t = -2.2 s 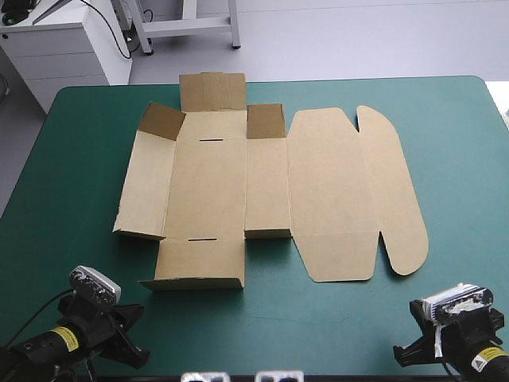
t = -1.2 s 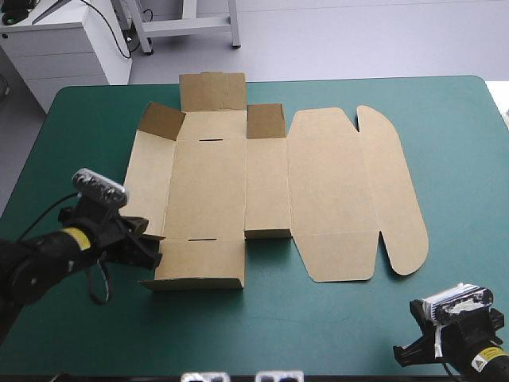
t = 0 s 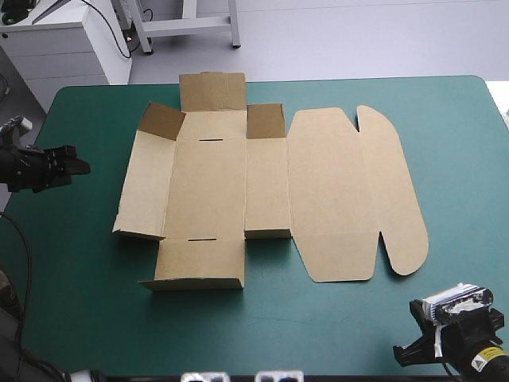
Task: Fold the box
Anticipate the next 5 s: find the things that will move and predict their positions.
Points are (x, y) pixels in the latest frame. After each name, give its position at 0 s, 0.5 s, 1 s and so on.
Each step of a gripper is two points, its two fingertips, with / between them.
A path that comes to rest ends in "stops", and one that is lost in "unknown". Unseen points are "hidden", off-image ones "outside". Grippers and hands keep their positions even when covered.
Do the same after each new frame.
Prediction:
brown cardboard box: (270, 188) (270, 188) (270, 188) (273, 187) (283, 175) (295, 162) (312, 191) (302, 232) (296, 245) (290, 252) (288, 254)
left gripper: (89, 166)/(89, 170) (121, 181)/(116, 191) (153, 196)/(143, 211) (158, 202)/(155, 207) (170, 173)/(167, 176) (182, 139)/(179, 139) (210, 117)/(207, 114) (237, 136)/(235, 131) (236, 146)/(235, 141) (234, 155)/(234, 150) (235, 156)/(234, 151)
right gripper: (411, 307)/(414, 302) (411, 307)/(414, 302) (411, 307)/(414, 302) (411, 307)/(414, 302) (411, 307)/(414, 302) (411, 307)/(414, 302) (411, 307)/(414, 302) (411, 307)/(414, 302) (411, 307)/(414, 302) (411, 307)/(414, 302) (409, 258)/(412, 253)

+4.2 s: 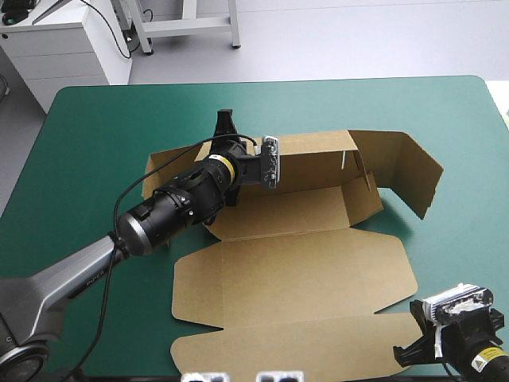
brown cardboard box: (292, 251) (289, 254) (288, 254) (287, 255) (287, 255) (282, 255) (276, 255) (271, 256) (269, 256) (265, 256) (264, 256)
right gripper: (411, 307)/(414, 302) (411, 307)/(414, 302) (408, 217)/(411, 213) (398, 135)/(401, 132) (380, 130)/(383, 128) (375, 146)/(379, 144) (369, 158)/(372, 156) (358, 174)/(361, 171) (338, 192)/(340, 188) (310, 196)/(313, 191) (287, 202)/(290, 197)

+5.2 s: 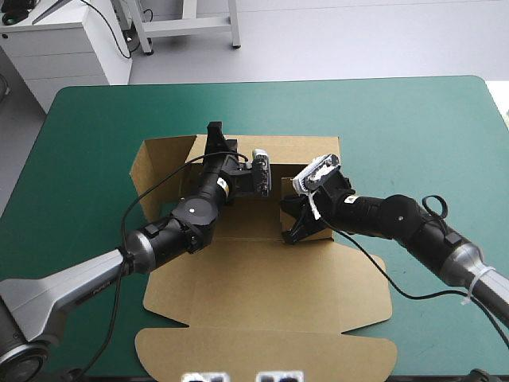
brown cardboard box: (264, 255) (273, 251) (277, 250) (277, 253) (276, 254) (274, 255) (272, 255) (269, 255) (269, 255) (269, 255) (272, 252)
right gripper: (280, 205)/(283, 201) (301, 209)/(304, 205) (377, 184)/(380, 180) (384, 149)/(387, 145) (361, 160)/(364, 157) (345, 180)/(350, 177) (336, 194)/(349, 190) (330, 203)/(349, 198) (326, 203)/(350, 196) (323, 205)/(350, 194) (325, 198)/(344, 189)

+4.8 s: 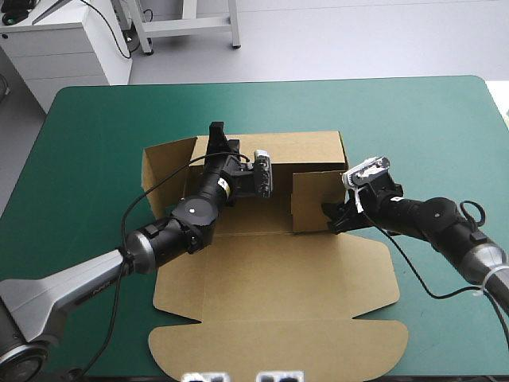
brown cardboard box: (271, 253) (274, 252) (280, 253) (292, 261) (297, 265) (297, 265) (297, 265) (301, 267) (308, 270) (316, 273) (317, 273)
left gripper: (228, 154)/(227, 150) (230, 165)/(229, 146) (244, 175)/(247, 145) (265, 193)/(273, 159) (272, 206)/(286, 183) (231, 176)/(236, 165) (154, 142)/(153, 136) (107, 129)/(107, 125) stops
right gripper: (322, 207)/(349, 193) (330, 185)/(337, 182) (334, 181)/(339, 178) (333, 181)/(338, 178) (332, 181)/(336, 178) (332, 181)/(336, 178) (332, 181)/(336, 178) (335, 183)/(340, 180) (344, 188)/(349, 185) (352, 192)/(358, 190) (349, 186)/(362, 183)

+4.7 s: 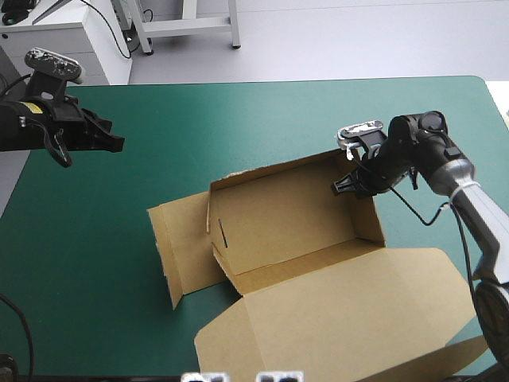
brown cardboard box: (318, 275) (316, 273) (314, 271) (313, 270) (315, 267) (322, 254) (330, 230) (334, 220) (337, 220) (340, 220) (343, 219)
left gripper: (111, 127)/(111, 123) (111, 127)/(111, 123) (111, 127)/(111, 123) (111, 127)/(111, 123) (111, 127)/(111, 123) (115, 137)/(115, 133) (124, 162)/(124, 158) (158, 176)/(158, 173) (191, 177)/(191, 174) (211, 176)/(211, 172) (225, 174)/(225, 169)
right gripper: (355, 193)/(360, 192) (346, 183)/(362, 179) (337, 173)/(364, 165) (337, 185)/(367, 175) (347, 197)/(366, 191) (364, 180)/(370, 178) (390, 157)/(395, 154) (400, 147)/(406, 145) stops

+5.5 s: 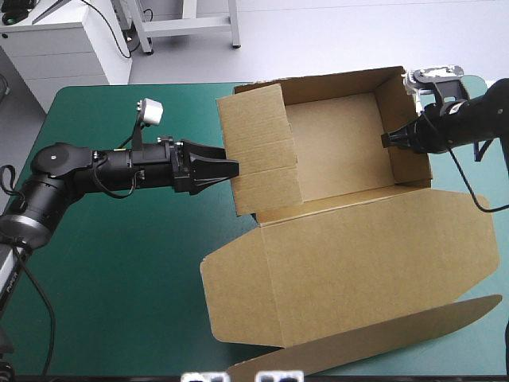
brown cardboard box: (345, 219) (330, 212) (314, 205) (300, 198) (302, 218) (298, 248) (298, 255) stops
left gripper: (239, 171)/(239, 166) (239, 161)/(232, 159) (239, 150)/(225, 153) (228, 143)/(217, 146) (229, 156)/(224, 157) (233, 177)/(228, 177) (241, 196)/(214, 189) (247, 203)/(207, 192) (227, 197)/(190, 188) (190, 189)/(162, 181) (153, 181)/(134, 174)
right gripper: (398, 144)/(404, 142) (389, 140)/(395, 138) (380, 136)/(386, 135) (373, 135)/(379, 134) (369, 153)/(374, 152) (357, 180)/(363, 179) (341, 191)/(366, 186) (332, 192)/(371, 185) (331, 187)/(372, 179) (333, 178)/(371, 170) (336, 168)/(371, 161)

